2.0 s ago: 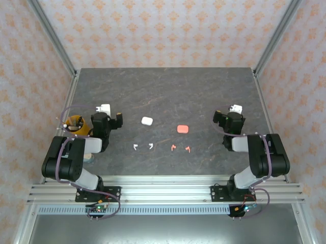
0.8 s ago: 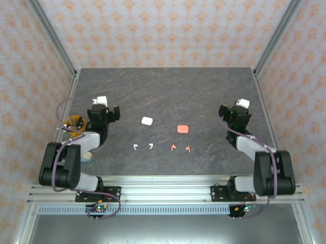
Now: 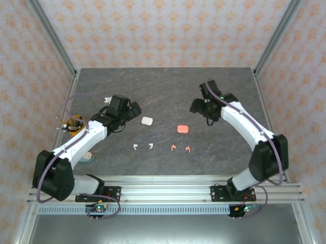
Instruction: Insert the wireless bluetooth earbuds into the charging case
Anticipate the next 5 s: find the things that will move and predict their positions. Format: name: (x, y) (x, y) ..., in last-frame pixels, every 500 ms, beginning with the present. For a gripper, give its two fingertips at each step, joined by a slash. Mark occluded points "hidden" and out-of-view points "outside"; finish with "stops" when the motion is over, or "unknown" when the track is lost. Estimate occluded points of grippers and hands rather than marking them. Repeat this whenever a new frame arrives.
pink charging case: (183, 129) (183, 129) (183, 129) (183, 129) (183, 129) (183, 130) (185, 127) (186, 121) (184, 118) (183, 115) (181, 114)
robot's left gripper: (120, 117)/(135, 109) (128, 123)/(142, 112) (130, 123)/(143, 112) (132, 122)/(146, 112) (133, 120)/(146, 109) (135, 120)/(148, 109) (146, 117)/(159, 108) (160, 126)/(174, 121) (168, 123)/(179, 119) (173, 119)/(182, 116) (177, 114)/(184, 112)
robot's right gripper: (196, 109)/(210, 115) (177, 125)/(192, 126) (177, 127)/(192, 128) (177, 128)/(190, 129) (177, 128)/(188, 129) (179, 128)/(189, 130) (181, 125)/(190, 129) (184, 118)/(191, 124) (181, 113)/(187, 121) (179, 109)/(185, 118) (179, 109)/(185, 118)

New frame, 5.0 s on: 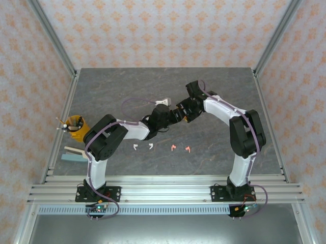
pink charging case: (181, 114) (181, 114) (180, 113) (175, 105) (174, 104) (174, 104) (175, 105) (177, 104) (178, 102) stops
robot's left gripper: (177, 114)/(184, 112) (181, 113)/(182, 112) (179, 111)/(180, 111) (172, 102)/(173, 102) (173, 103)/(174, 103) (174, 104)/(175, 103) (175, 104)/(176, 103) (176, 104)/(177, 104) (177, 102)/(178, 102) stops
robot's right gripper: (179, 109)/(185, 118) (179, 108)/(185, 117) (197, 95)/(203, 108) (188, 106)/(196, 113) (180, 107)/(187, 113) (178, 106)/(185, 112) (181, 108)/(188, 114) (188, 104)/(194, 108) (185, 106)/(189, 110) (182, 104)/(185, 106) (183, 105)/(183, 105)

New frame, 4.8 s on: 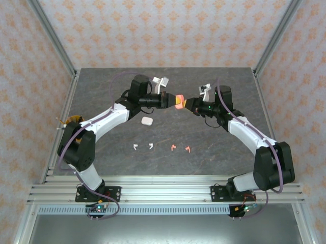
pink charging case: (179, 102) (180, 99) (181, 100) (177, 107) (175, 110) (173, 110) (172, 110) stops
robot's left gripper: (179, 101)/(180, 101) (178, 101)/(182, 100) (169, 95)/(177, 95) (170, 107)/(176, 108) (170, 114)/(174, 114) (171, 113)/(173, 112) (170, 115)/(172, 114) (171, 115)/(172, 115) (170, 114)/(172, 113) stops
robot's right gripper: (182, 104)/(184, 105) (183, 103)/(183, 103) (185, 104)/(185, 104) (185, 109)/(185, 109) (180, 110)/(180, 110) (176, 111)/(177, 111) stops

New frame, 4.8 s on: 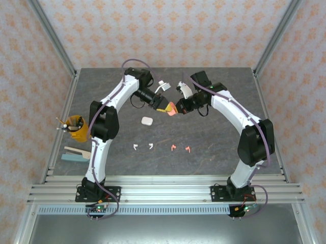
pink charging case: (172, 109) (169, 108) (166, 107) (163, 106) (161, 106) (159, 105) (156, 104) (150, 99) (148, 97) stops
robot's left gripper: (170, 111)/(171, 111) (170, 112)/(171, 111) (170, 113)/(170, 112) (163, 104)/(165, 104) (158, 107)/(161, 108) (152, 114)/(155, 115) (158, 105)/(161, 108) (151, 99)/(155, 102) (148, 98)/(152, 100) stops
robot's right gripper: (176, 110)/(176, 110) (175, 110)/(175, 110) (175, 107)/(182, 105) (194, 111)/(205, 113) (199, 129)/(210, 135) (195, 136)/(205, 141) (182, 132)/(193, 138) (172, 135)/(182, 139) (171, 140)/(181, 145) (170, 143)/(179, 147) (169, 143)/(177, 147)

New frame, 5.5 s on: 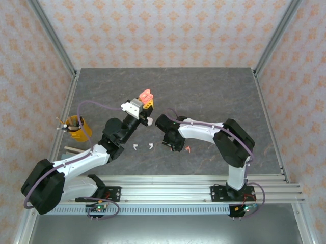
pink charging case: (146, 97) (146, 97) (146, 97) (147, 97) (147, 98) (146, 98) (146, 97) (150, 94) (160, 90) (164, 86) (164, 83)
robot's left gripper: (147, 97)/(151, 100) (147, 97)/(151, 100) (147, 97)/(151, 100) (148, 98)/(152, 100) (149, 98)/(152, 101) (148, 98)/(151, 101) (147, 99)/(151, 101) (151, 95)/(154, 97) (163, 92)/(167, 95) (166, 87)/(169, 90) (166, 85)/(170, 87)
robot's right gripper: (169, 144)/(176, 148) (168, 145)/(176, 148) (168, 145)/(175, 148) (170, 146)/(176, 148) (172, 147)/(176, 148) (175, 144)/(179, 145) (177, 130)/(181, 131) (189, 104)/(194, 105) (182, 81)/(187, 81) (170, 79)/(173, 78) (163, 80)/(167, 80)

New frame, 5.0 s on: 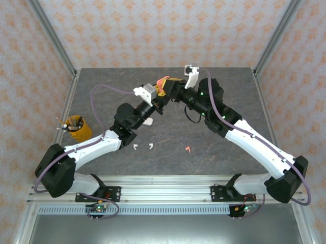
robot's right gripper: (163, 80)/(167, 80) (162, 82)/(165, 81) (163, 83)/(166, 82) (164, 86)/(167, 85) (163, 87)/(166, 85) (162, 89)/(167, 87) (161, 88)/(170, 86) (164, 85)/(174, 84) (169, 84)/(180, 84) (177, 91)/(182, 92) (172, 95)/(174, 95)

